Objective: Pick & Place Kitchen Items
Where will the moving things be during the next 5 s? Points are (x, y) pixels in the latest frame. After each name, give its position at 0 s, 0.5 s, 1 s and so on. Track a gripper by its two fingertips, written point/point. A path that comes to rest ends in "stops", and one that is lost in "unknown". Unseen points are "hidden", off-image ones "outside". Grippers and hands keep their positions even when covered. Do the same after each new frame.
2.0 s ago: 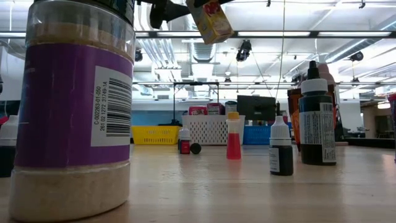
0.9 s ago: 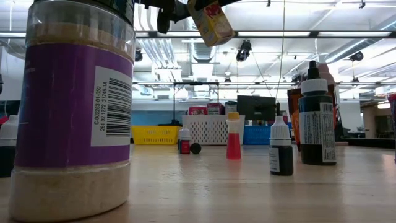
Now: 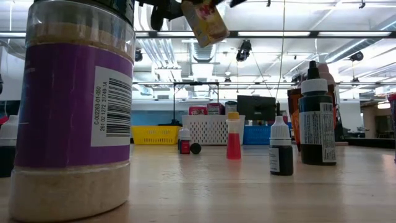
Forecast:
yellow carton box: (205, 21) (190, 41) (194, 69) (195, 81) (196, 92) (197, 101) (197, 109) (197, 116) (198, 119) stops
robot's left gripper: (196, 12)/(201, 2) (184, 32)/(191, 25) (188, 58)/(197, 55) (188, 71)/(198, 68) (190, 79)/(199, 76) (192, 90)/(202, 87) (194, 98)/(204, 96) (191, 107)/(201, 105) (194, 109)/(204, 106) (194, 99)/(207, 95) (177, 58)/(189, 53)
robot's right gripper: (212, 8)/(231, 7) (269, 29)/(287, 25) (284, 36)/(301, 31) (293, 44)/(310, 39) (296, 48)/(312, 42) (296, 49)/(312, 42) (296, 52)/(312, 45) (298, 56)/(314, 49) (298, 56)/(314, 48) (298, 56)/(314, 48) (292, 56)/(307, 49)

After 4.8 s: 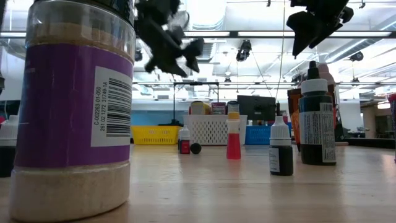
robot's left gripper: (185, 73)/(197, 69) (169, 36)/(179, 28) (148, 30)/(157, 23) (137, 41)/(144, 35) (136, 30)/(138, 19) (134, 27)/(135, 16) (131, 30)/(132, 20) (130, 32)/(131, 24) (130, 39)/(130, 31) (128, 43)/(129, 36) (128, 43)/(129, 36)
robot's right gripper: (294, 55)/(309, 49) (292, 57)/(307, 50) (281, 53)/(298, 49) (275, 53)/(291, 54) (270, 33)/(283, 40) (273, 23)/(283, 36) (277, 21)/(285, 34) (280, 20)/(288, 35) (271, 21)/(279, 36) (291, 23)/(299, 36) (297, 26)/(306, 40)

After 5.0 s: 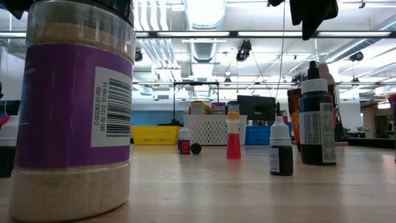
orange snack pouch: (308, 120) (308, 120) (308, 120) (308, 120) (308, 120) (305, 117) (286, 96) (267, 80) (264, 89) (264, 104) (260, 115)
robot's right gripper: (297, 26)/(306, 40) (303, 36)/(310, 48) (311, 51)/(318, 61) (309, 88)/(314, 93) (315, 109)/(319, 111) (306, 103)/(306, 103) (288, 88)/(288, 88) (260, 59)/(260, 59) (256, 81)/(256, 81) (260, 96)/(260, 96) (256, 108)/(256, 108)

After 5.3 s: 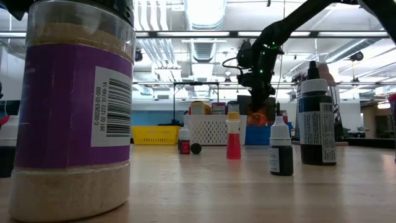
robot's right gripper: (253, 112)/(253, 112) (253, 120)/(253, 120) (248, 118)/(249, 119) (245, 112)/(250, 113) (247, 74)/(249, 76) (293, 25)/(291, 28) outside/(334, 8) outside/(366, 37) outside/(378, 72) outside/(392, 96) outside

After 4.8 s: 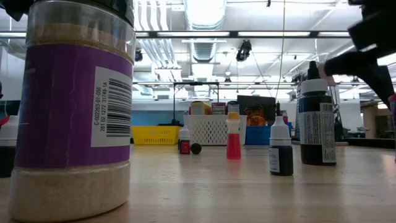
red can: (395, 128) (395, 127) (392, 122) (333, 103) (282, 83) (269, 78) (272, 98) (272, 112) (267, 124) (266, 130) (265, 130)
robot's right gripper: outside outside outside (347, 101)/(329, 101) (283, 79)/(282, 80) (270, 73)/(272, 71) (272, 96)/(273, 94) (271, 110)/(271, 109) (261, 120)/(261, 118) (260, 130)/(259, 128) (259, 122)/(257, 119)

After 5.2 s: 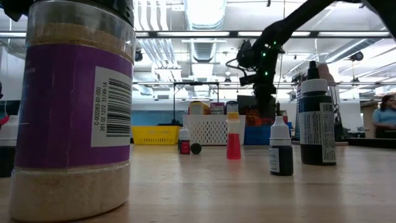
robot's left gripper: (122, 59)/(124, 51) (122, 57)/(122, 49) (130, 23)/(115, 7) (107, 4)/outside outside (99, 15)/outside (83, 62)/outside (94, 75)/outside (112, 75)/outside (124, 106)/outside (141, 98)/outside
robot's right gripper: (258, 114)/(258, 111) (254, 81)/(255, 80) (249, 41)/(251, 43) (253, 27)/(254, 29) (251, 33)/(252, 34) (251, 32)/(253, 35) (251, 32)/(253, 35) (251, 32)/(253, 35) (250, 32)/(252, 34) (250, 31)/(251, 33) (248, 27)/(249, 31)

